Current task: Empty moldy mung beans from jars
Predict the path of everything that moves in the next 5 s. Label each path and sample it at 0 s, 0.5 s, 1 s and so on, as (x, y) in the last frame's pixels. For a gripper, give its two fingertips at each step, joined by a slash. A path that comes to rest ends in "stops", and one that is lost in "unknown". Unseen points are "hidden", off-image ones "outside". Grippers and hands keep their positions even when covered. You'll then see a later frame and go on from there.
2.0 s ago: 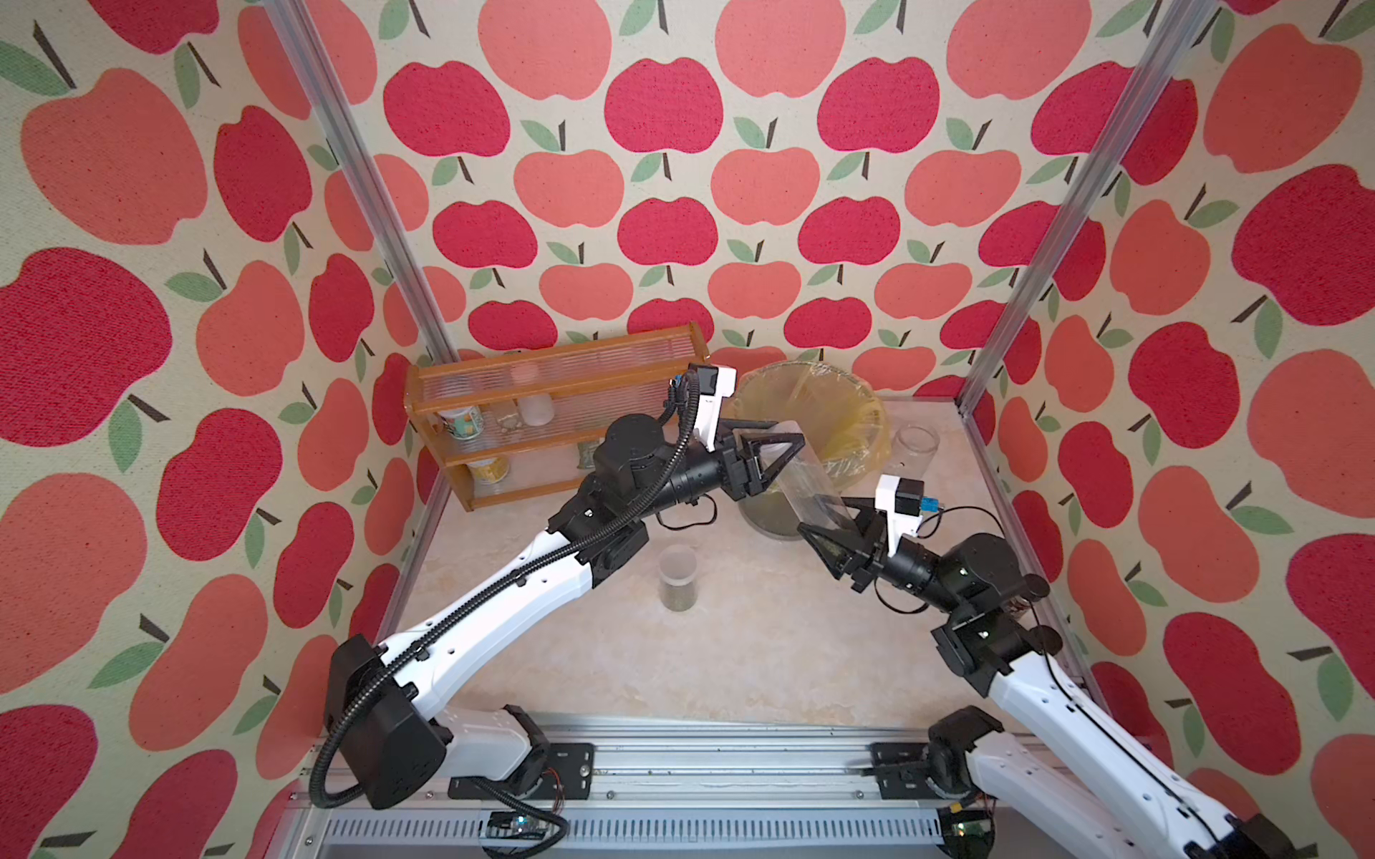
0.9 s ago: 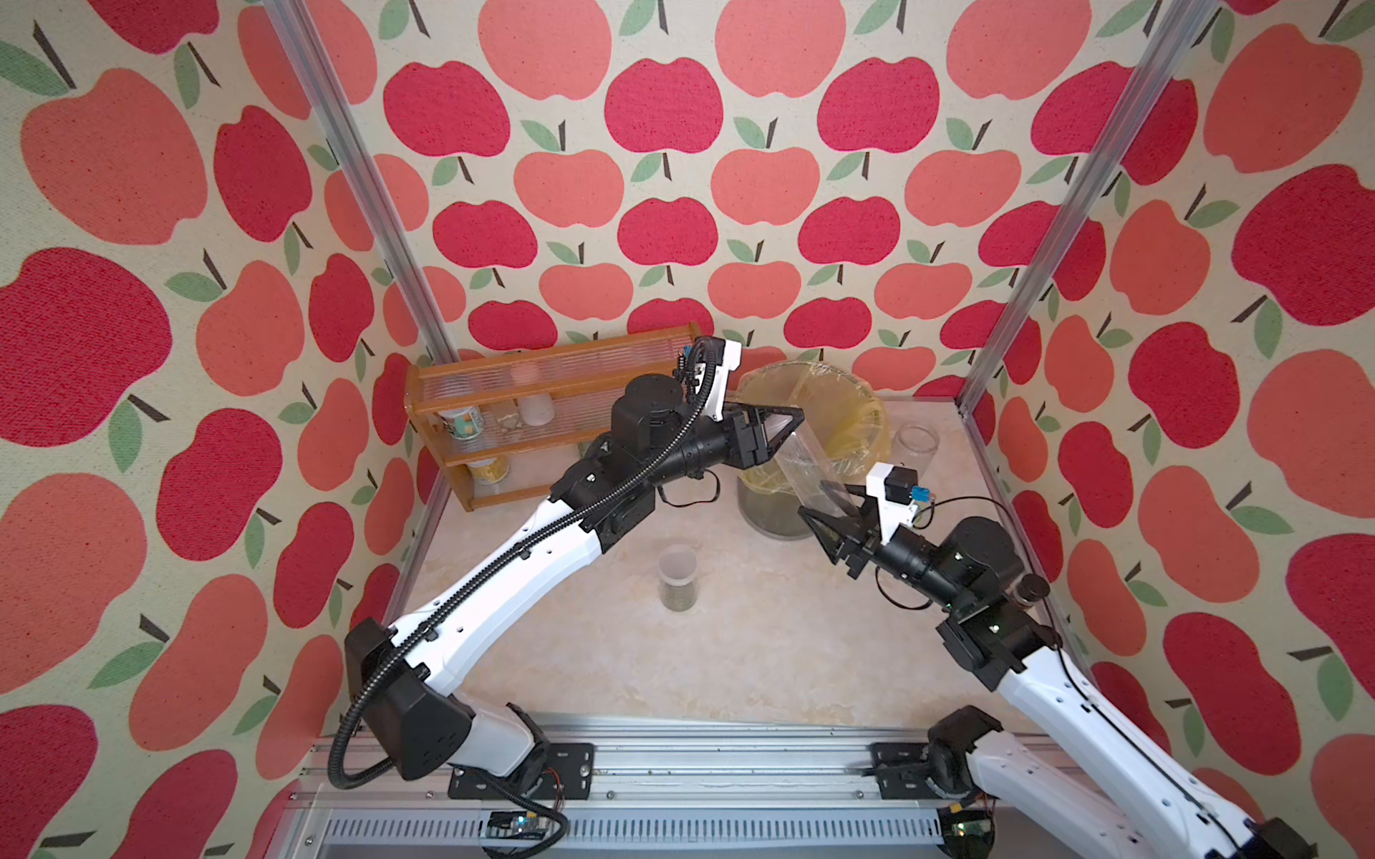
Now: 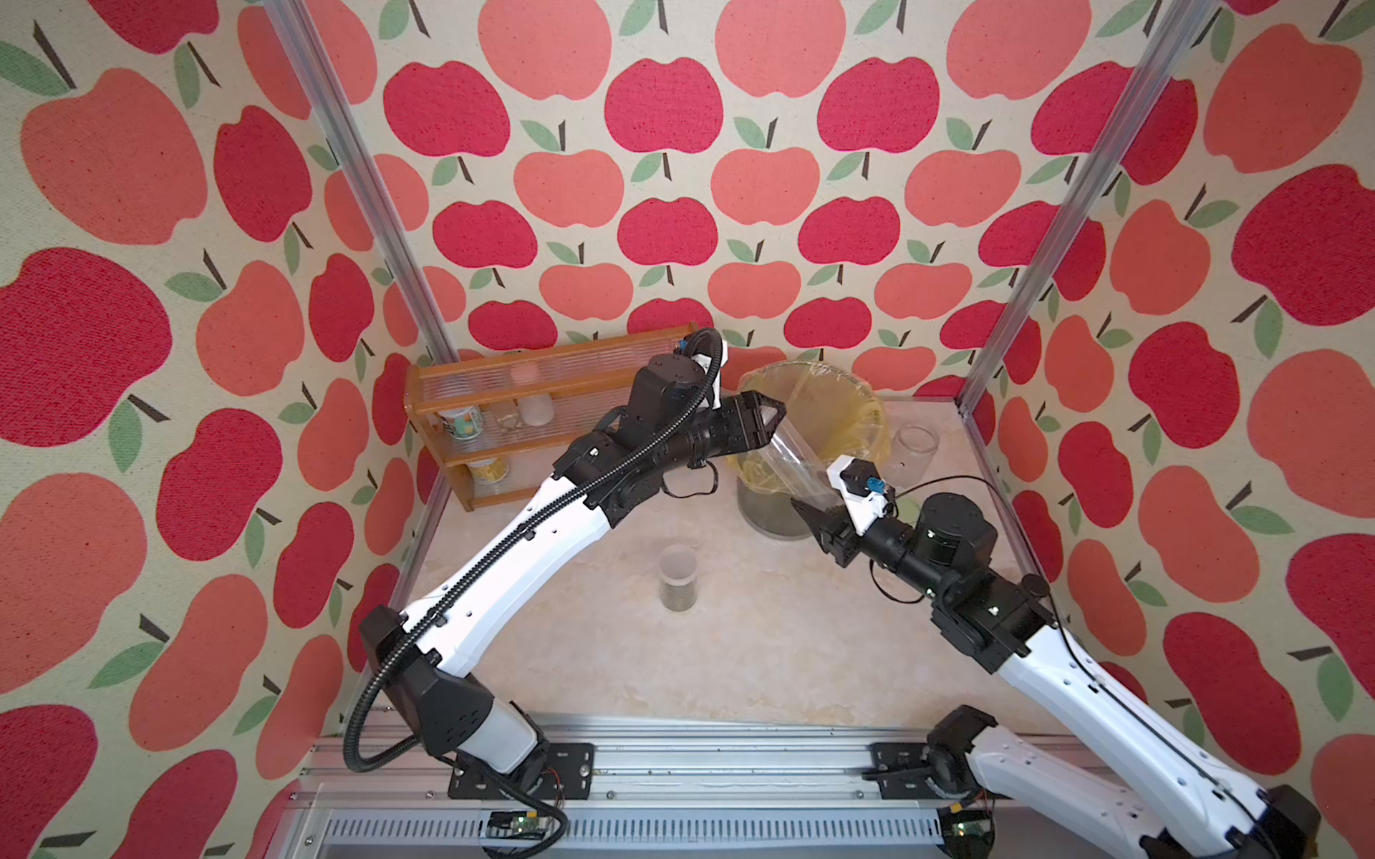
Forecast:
robot's left gripper: (750, 418)/(785, 410) (708, 406)/(759, 410) (714, 416)/(753, 433) (744, 416)/(772, 434) (756, 404)/(780, 420) (767, 404)/(785, 416) (767, 405)/(788, 411) (765, 408)/(793, 404) (761, 409)/(792, 401) (757, 410)/(790, 401) (710, 410)/(765, 402)

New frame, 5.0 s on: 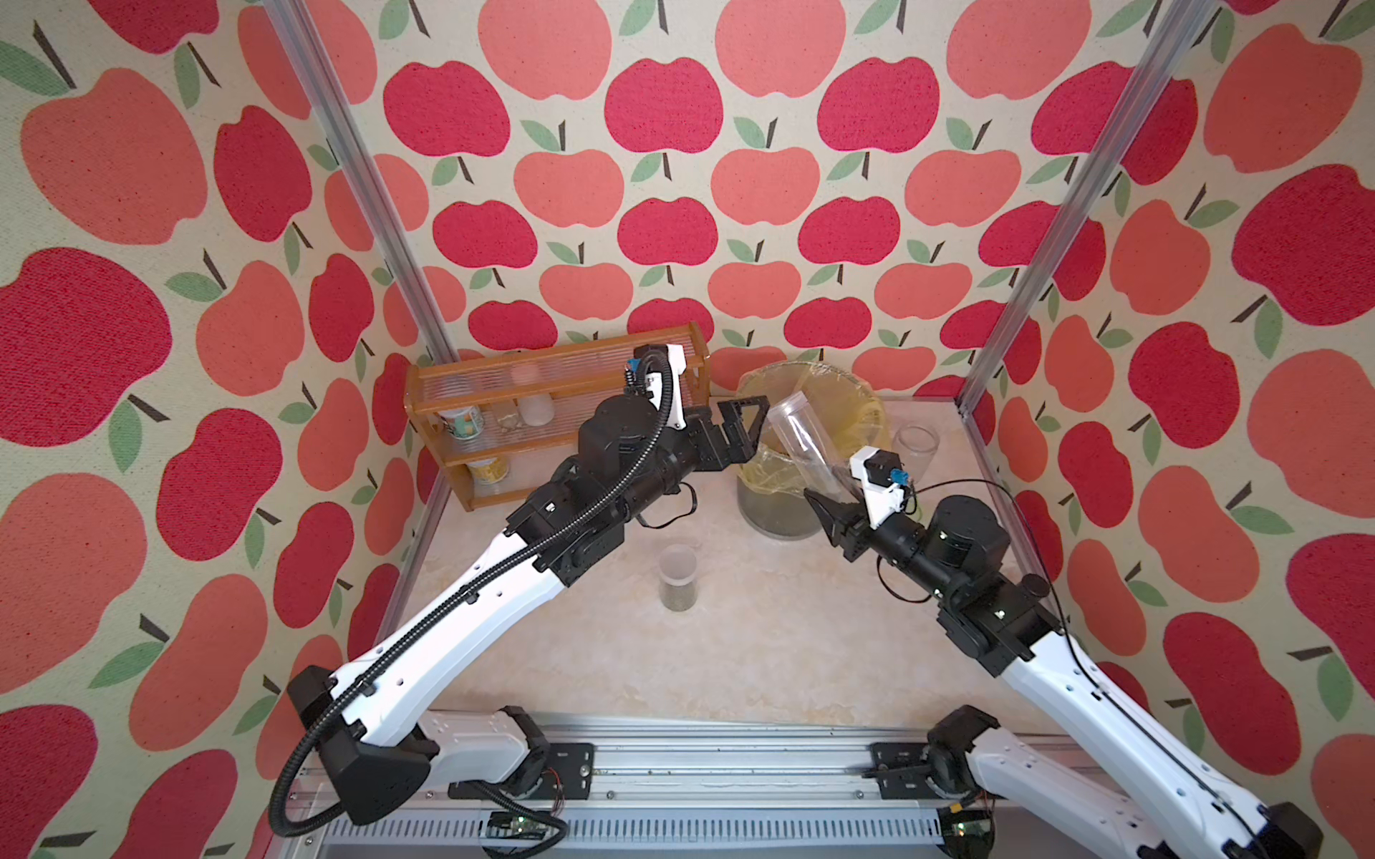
tall clear jar: (814, 455) (807, 467) (799, 479) (800, 479) (804, 478) (809, 475) (813, 464) (814, 453) stops
translucent jar lid: (786, 406) (781, 419) (769, 429) (770, 429) (774, 428) (783, 424) (793, 411) stops
robot's left gripper: (710, 410)/(765, 402) (735, 404)/(771, 418) (750, 408)/(782, 432) (758, 406)/(790, 430) (769, 400)/(799, 420) (781, 404)/(805, 417) (791, 396)/(818, 405) (783, 388)/(815, 389) (778, 395)/(811, 393) (772, 397)/(818, 392) (732, 372)/(783, 379)
robot's right gripper: (806, 491)/(833, 471) (801, 521)/(814, 492) (798, 525)/(808, 495) (798, 529)/(808, 499) (800, 527)/(811, 498) (804, 522)/(819, 495) (808, 511)/(826, 486) (808, 493)/(831, 471) (811, 496)/(835, 472) stops

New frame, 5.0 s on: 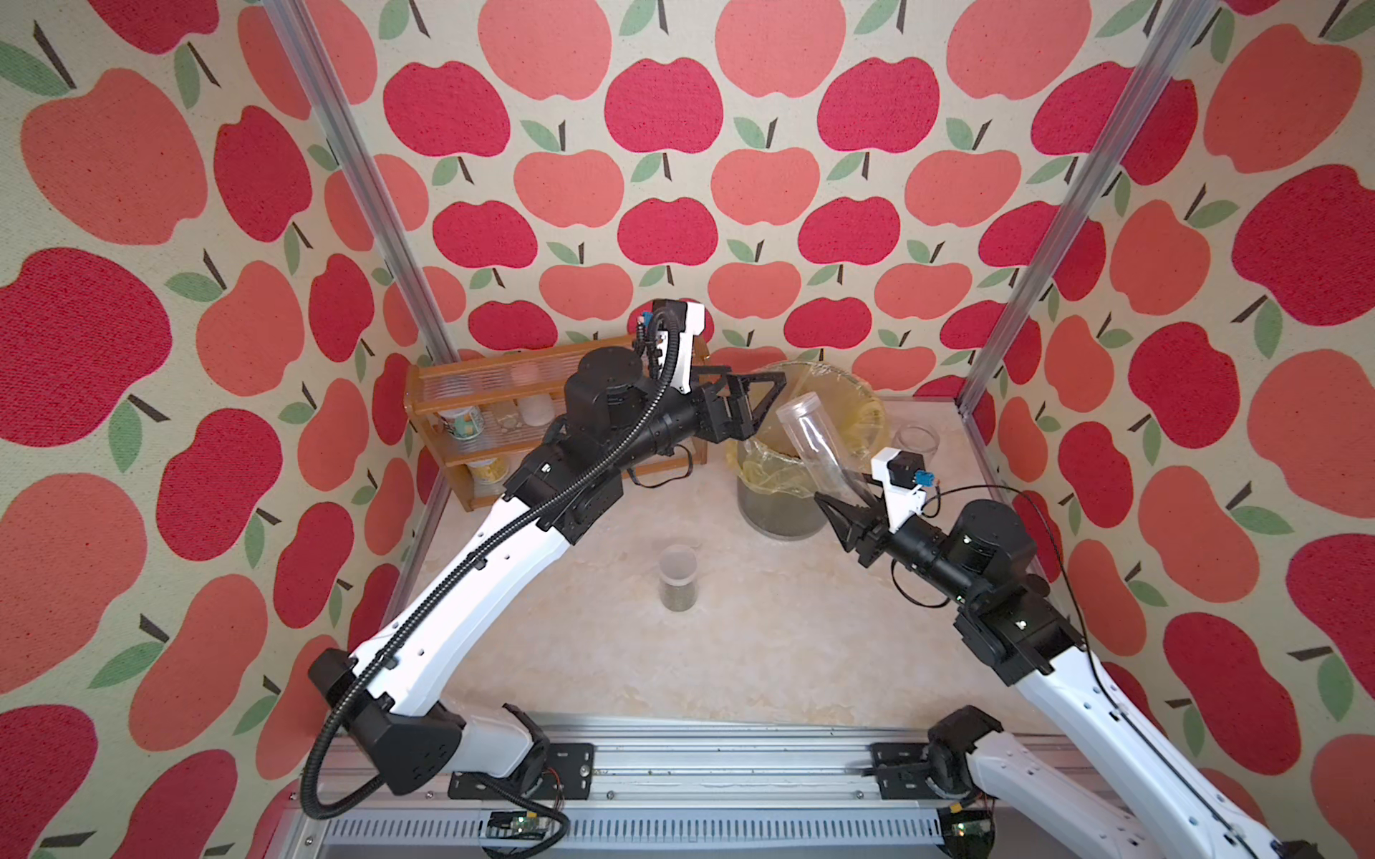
tall clear jar: (823, 455) (808, 457) (810, 455) (811, 452) (819, 447) (825, 438) (833, 433) (842, 430) (855, 440) (852, 450) (846, 456)
robot's left gripper: (732, 372)/(783, 379) (761, 392)/(790, 420) (774, 391)/(795, 411) (795, 389)/(814, 404) (804, 381)/(823, 392) (804, 379)/(830, 380) (787, 377)/(817, 374) (660, 394)/(692, 392) (579, 484)/(608, 478) (556, 511)/(582, 501) (551, 491)/(599, 474)
robot's right gripper: (817, 495)/(842, 474) (805, 508)/(815, 481) (806, 507)/(815, 480) (807, 504)/(818, 477) (811, 496)/(825, 471) (817, 485)/(838, 464) (820, 472)/(848, 456) (833, 470)/(863, 453) (841, 477)/(870, 459) (841, 487)/(869, 469) (835, 494)/(862, 478)

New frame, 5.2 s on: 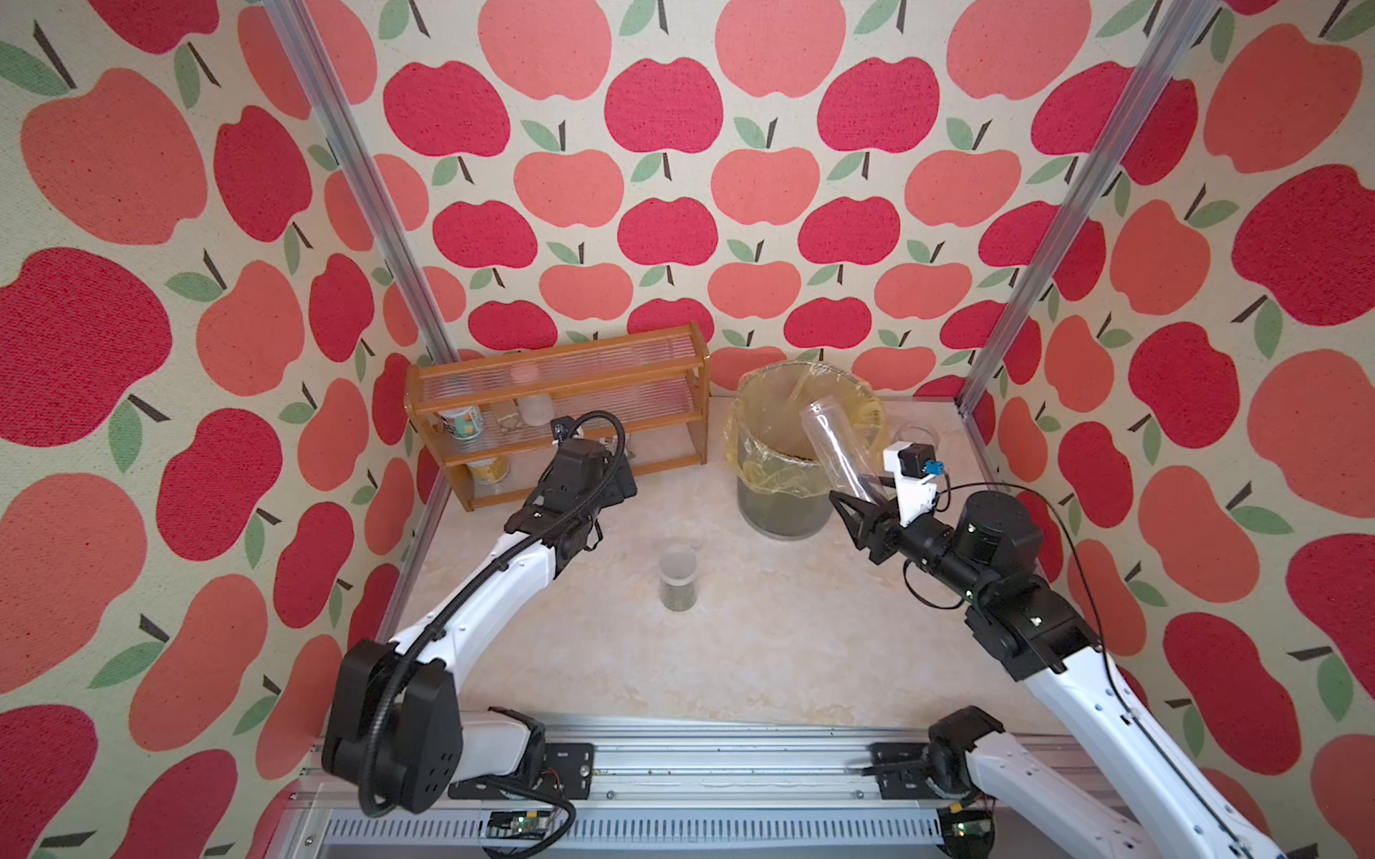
tall clear jar: (842, 457) (834, 456) (820, 453) (818, 453) (807, 452) (779, 441) (777, 422) (776, 410) (781, 408) stops
robot's left gripper: (571, 478)/(623, 464) (705, 418)/(755, 429) (768, 416)/(813, 436) (805, 410)/(830, 420) (797, 401)/(823, 409) (732, 378)/(754, 376) (730, 358)/(747, 354) (731, 351)/(746, 345) (752, 363)/(766, 356) (760, 367)/(774, 358) (749, 359)/(762, 350)
robot's right gripper: (831, 494)/(858, 479) (822, 493)/(846, 475) (811, 495)/(831, 472) (807, 497)/(826, 474) (803, 491)/(828, 462) (811, 489)/(842, 452) (794, 472)/(824, 431) (790, 447)/(816, 405) (789, 437)/(812, 398) stops

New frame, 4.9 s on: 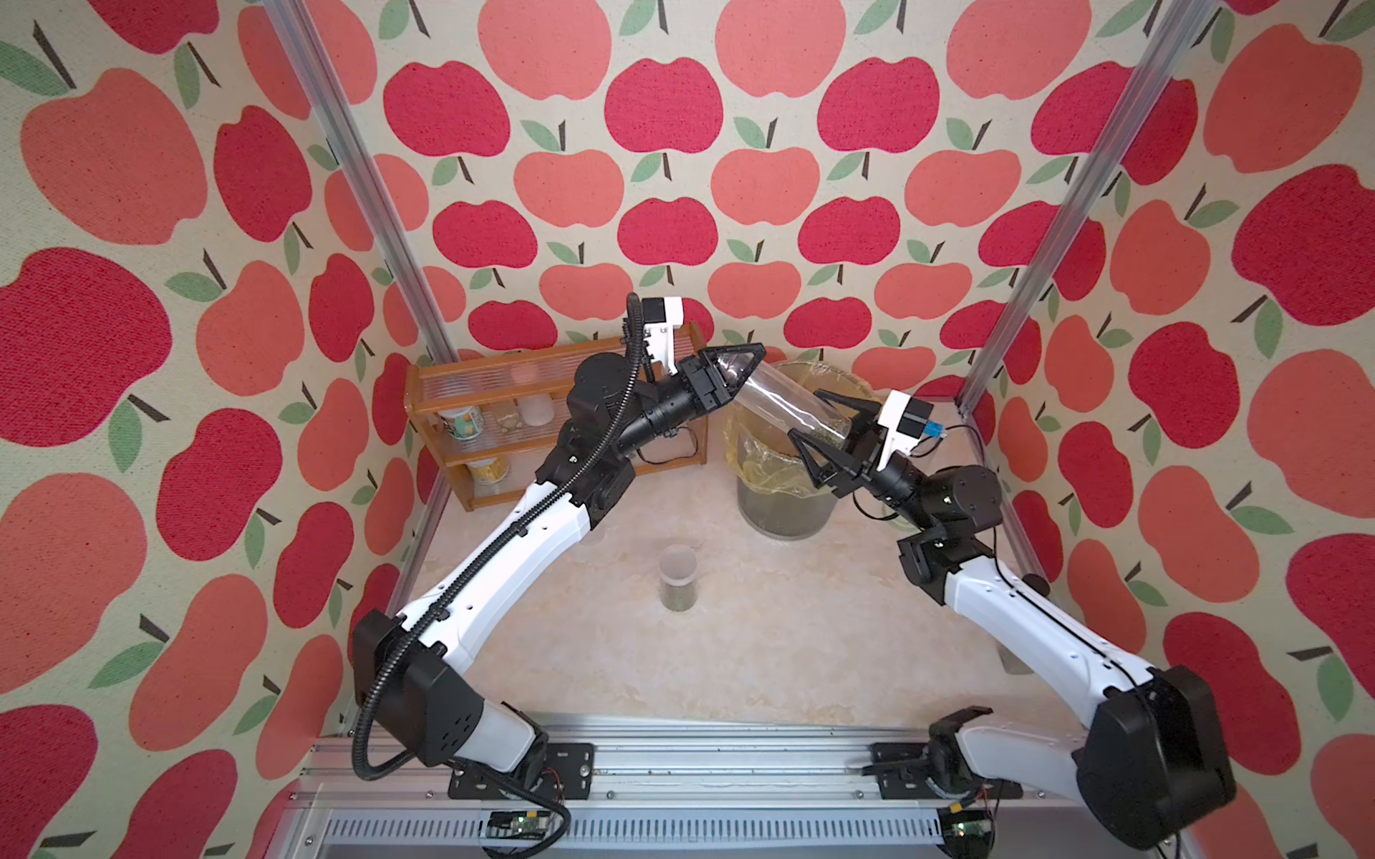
tall clear jar: (791, 404) (791, 404) (808, 402) (840, 404) (855, 408) (849, 408) (852, 410) (851, 414) (859, 413) (857, 406) (846, 422)
robot's left gripper: (750, 359)/(763, 350) (751, 360)/(764, 351) (762, 363)/(783, 348) (712, 370)/(755, 358) (615, 452)/(672, 452) (578, 482)/(636, 475) (582, 482)/(639, 476) (588, 480)/(644, 474) (619, 461)/(671, 460) (711, 424)/(755, 425) (772, 410)/(808, 408)
robot's right gripper: (792, 430)/(816, 393) (794, 431)/(812, 399) (811, 430)/(830, 404) (849, 434)/(874, 416) (871, 434)/(902, 421) (849, 414)/(879, 404) (852, 408)/(882, 399) (852, 421)/(883, 413) (858, 416)/(887, 410) (868, 432)/(897, 420) (865, 455)/(888, 437)

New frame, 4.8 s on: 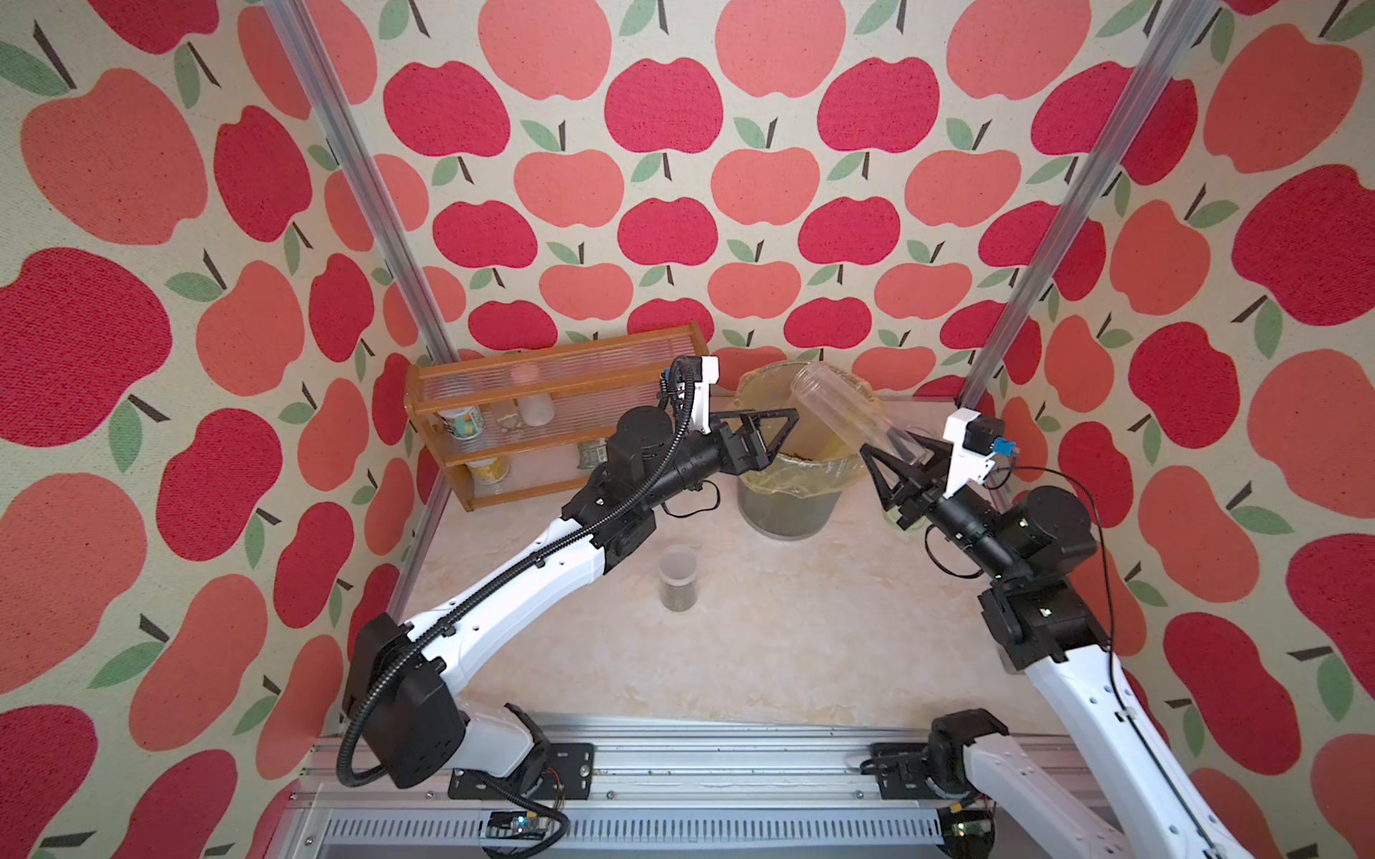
tall clear jar: (846, 412) (846, 440) (846, 440) (845, 437) (835, 440) (771, 454) (644, 468) (633, 476) (663, 466) (682, 464) (687, 464)
robot's left gripper: (757, 415)/(796, 415) (790, 397)/(822, 394) (812, 393)/(830, 390) (827, 399)/(836, 393) (826, 403)/(838, 400) (757, 386)/(782, 397) (584, 447)/(620, 450) (598, 445)/(628, 443) (640, 445)/(667, 446) (665, 438)/(691, 441) (667, 433)/(699, 437)
robot's right gripper: (864, 447)/(889, 432) (855, 466)/(876, 448) (853, 468)/(874, 449) (851, 461)/(873, 442) (843, 462)/(881, 433) (866, 486)/(916, 454) (872, 513)/(919, 480) (872, 540)/(916, 506) stops

